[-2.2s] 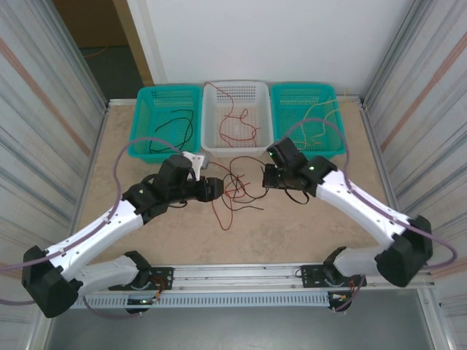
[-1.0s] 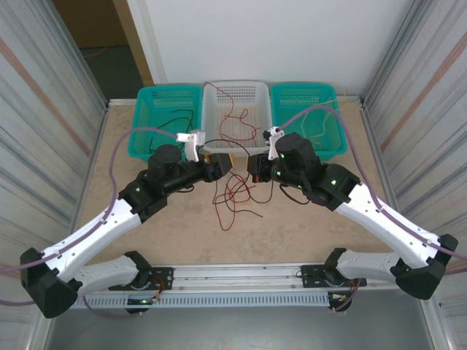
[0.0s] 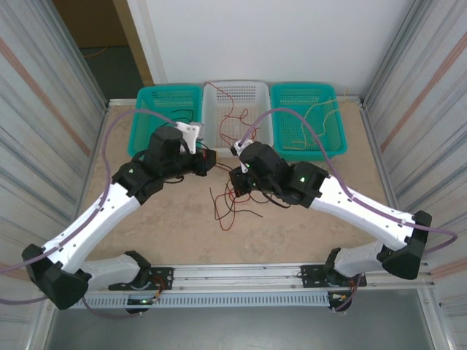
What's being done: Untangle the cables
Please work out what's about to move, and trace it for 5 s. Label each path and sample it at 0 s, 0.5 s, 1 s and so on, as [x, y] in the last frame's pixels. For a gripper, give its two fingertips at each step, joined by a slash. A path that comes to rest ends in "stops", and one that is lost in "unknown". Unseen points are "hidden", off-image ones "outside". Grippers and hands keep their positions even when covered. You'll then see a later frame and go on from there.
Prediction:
black cable: [218, 187] [216, 198] [227, 146] [228, 137] [219, 135] [206, 134] [187, 135] [177, 134] [174, 132] stops
robot's left gripper: [218, 156]/[218, 156] [212, 159]/[224, 164] [204, 167]/[220, 171] [228, 173]/[236, 177] [228, 171]/[229, 171] [190, 115]/[191, 115] [184, 108]/[186, 109] [182, 117]/[199, 120] [185, 173]/[197, 173] [192, 194]/[200, 192] [192, 193]/[200, 190]
robot's right gripper: [232, 174]/[233, 174] [223, 183]/[223, 183] [245, 149]/[246, 149] [248, 141]/[249, 141] [250, 136]/[255, 140] [264, 154]/[275, 161] [269, 157]/[280, 162] [274, 164]/[287, 170] [250, 191]/[262, 191] [239, 199]/[250, 198] [233, 204]/[240, 204]

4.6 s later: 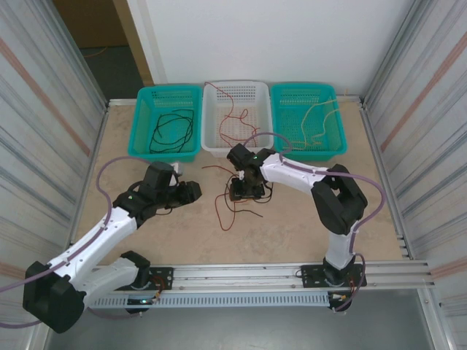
red cable: [231, 204] [233, 205] [235, 182] [240, 167] [245, 154] [249, 151] [253, 158] [249, 161] [242, 161] [235, 160] [229, 156]
red cable: [232, 184] [232, 184] [229, 175] [226, 178] [224, 183] stops
robot's left gripper: [193, 193]/[201, 191] [192, 192]/[201, 189] [200, 183]/[209, 181] [231, 166]/[242, 173] [242, 167]/[253, 183] [250, 172]/[256, 189] [253, 181]/[254, 184] [246, 168]/[247, 168] [241, 156]/[242, 156] [227, 151]/[228, 151] [219, 147]/[219, 147]
robot's right gripper: [235, 199]/[246, 198] [235, 204]/[237, 204] [244, 172]/[244, 172] [249, 150]/[249, 149] [259, 136]/[259, 136] [255, 136]/[256, 136] [260, 131]/[261, 131] [256, 142]/[257, 142] [245, 156]/[246, 156] [254, 146]/[270, 146] [226, 166]/[242, 164]

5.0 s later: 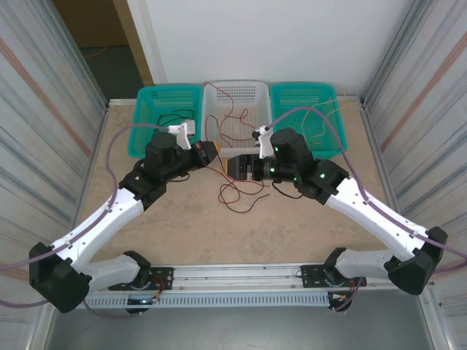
red cable: [229, 155] [228, 159] [228, 161] [229, 163] [236, 162] [231, 129] [238, 96] [234, 113] [231, 125] stops
robot's left gripper: [219, 147]/[220, 147] [219, 146]/[219, 146] [215, 146]/[215, 146] [212, 146]/[212, 146] [204, 153]/[207, 148] [187, 165]/[201, 156] [185, 178]/[199, 170] [187, 182]/[201, 174] [189, 186]/[199, 181] [212, 180]/[224, 177] [224, 187]/[227, 187]
robot's right gripper: [227, 165]/[243, 163] [220, 171]/[236, 168] [222, 172]/[233, 169] [227, 173]/[228, 172] [231, 156]/[232, 156] [234, 123]/[234, 123] [243, 81]/[244, 81] [239, 103]/[250, 103] [242, 128]/[255, 127] [256, 186]/[269, 185] [259, 179]/[271, 179]

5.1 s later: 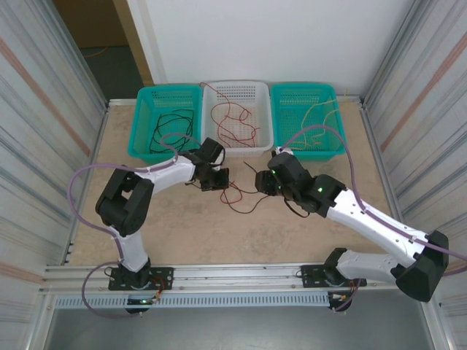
black cable: [244, 191] [240, 187] [236, 183] [232, 178] [227, 170] [224, 167] [223, 167] [223, 167] [223, 159] [205, 146] [187, 133]
red cable: [224, 185] [228, 190] [233, 195] [236, 198] [247, 193] [255, 190] stops
robot's left gripper: [227, 187]/[227, 187] [224, 179]/[225, 179] [222, 171]/[222, 171] [219, 167]/[219, 167] [206, 156]/[207, 156] [195, 155]/[195, 155] [196, 155]/[196, 155] [196, 155]/[196, 155] [198, 159]/[198, 159] [220, 182]/[221, 182] [187, 154]/[188, 154]
robot's right gripper: [260, 178]/[272, 178] [266, 163]/[281, 165] [260, 164]/[276, 168] [239, 182]/[256, 183] [258, 184]/[269, 186] [254, 173]/[270, 175] [235, 167]/[246, 170] [242, 158]/[254, 163] [242, 130]/[243, 130] [224, 123]/[224, 123] [249, 118]/[263, 121]

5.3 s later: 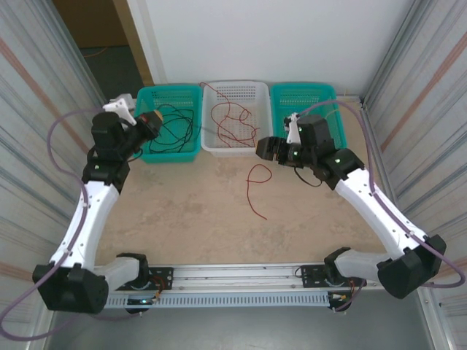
black cable: [177, 125] [170, 126] [165, 127] stops
red cable: [257, 189] [257, 189] [257, 189] [257, 189] [257, 189] [257, 189] [257, 189] [255, 194] [246, 190] [241, 198] [240, 195]
robot's left gripper: [159, 115]/[159, 114] [147, 108]/[157, 99] [148, 118]/[163, 108] [177, 170]/[190, 166] [178, 173]/[191, 170] [177, 173]/[190, 170] [175, 175]/[186, 172] [174, 175]/[186, 172] [183, 180]/[193, 176] stops
robot's right gripper: [258, 148]/[272, 151] [256, 180]/[272, 182] [255, 190]/[269, 190] [244, 185]/[259, 183] [247, 175]/[261, 174] [247, 180]/[262, 179] [250, 214]/[260, 212] [252, 216]/[252, 216] [233, 200]/[246, 196] [241, 192]/[251, 189] [240, 189]/[244, 187]

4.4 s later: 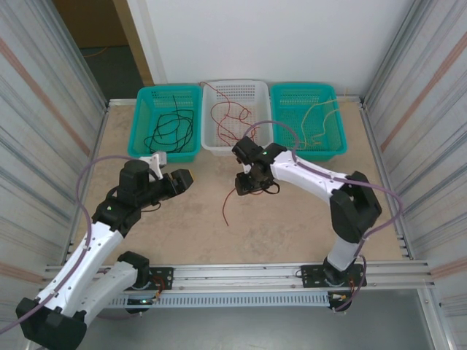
red cable: [242, 198] [240, 196] [238, 192] [233, 180] [228, 168] [223, 158] [219, 153] [217, 149] [217, 147] [215, 139] [214, 132]
robot's left gripper: [184, 180]/[194, 176] [183, 181]/[193, 177] [184, 179]/[195, 176] [204, 143]/[216, 154] [221, 134]/[236, 154] [231, 142]/[233, 145] [221, 129]/[222, 129] [216, 127]/[217, 127] stops
robot's right gripper: [242, 191]/[254, 187] [238, 188]/[246, 185] [235, 174]/[236, 174] [241, 109]/[241, 109] [240, 113]/[240, 113] [234, 125]/[234, 125] [239, 165]/[252, 157] [230, 151]/[245, 150] [232, 147]/[237, 147] [243, 163]/[244, 163] [251, 173]/[265, 163]

